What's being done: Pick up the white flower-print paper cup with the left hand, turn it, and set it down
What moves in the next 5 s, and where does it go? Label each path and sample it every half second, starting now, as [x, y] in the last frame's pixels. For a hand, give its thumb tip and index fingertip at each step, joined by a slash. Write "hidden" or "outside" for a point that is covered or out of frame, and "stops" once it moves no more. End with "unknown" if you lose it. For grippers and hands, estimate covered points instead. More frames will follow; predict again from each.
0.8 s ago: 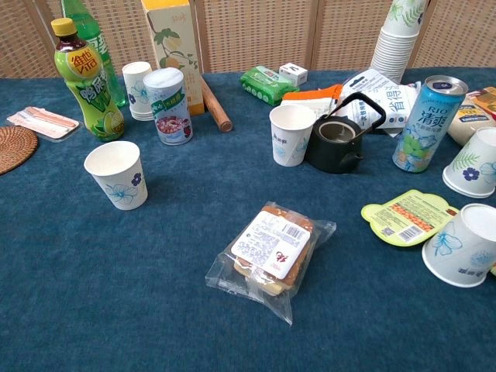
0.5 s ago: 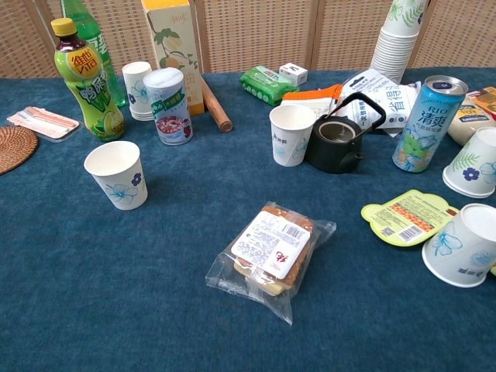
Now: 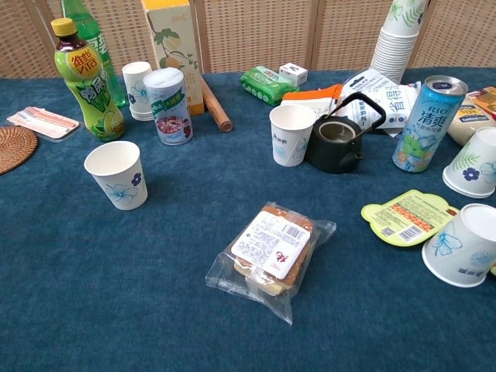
white flower-print paper cup: [118, 175] [118, 175] [118, 175] [118, 177] [128, 170] [111, 173] [87, 184] [78, 190] stops
left five-fingered robot hand: outside [70, 183]/[105, 106] [115, 187]/[142, 117] [123, 191]/[149, 131] [132, 180]/[150, 122] [110, 179]/[124, 124] [85, 197]/[102, 141] [59, 206]/[85, 143] [80, 212]/[113, 148] [97, 214]/[131, 152] [99, 215]/[129, 161]

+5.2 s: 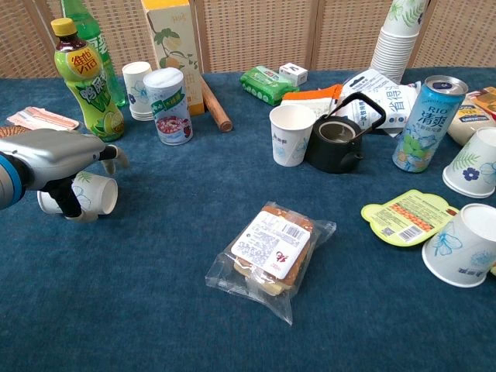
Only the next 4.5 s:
white flower-print paper cup: [77, 191] [78, 189] [82, 177] [92, 167] [99, 170] [94, 184] [82, 193] stops
left five-fingered robot hand: [98, 216]/[127, 167] [99, 209]/[123, 168] [103, 188]/[122, 146] [106, 168]/[118, 125] [108, 166]/[116, 124] [103, 180]/[110, 140] [87, 188]/[96, 143] [40, 182]/[60, 120] outside outside

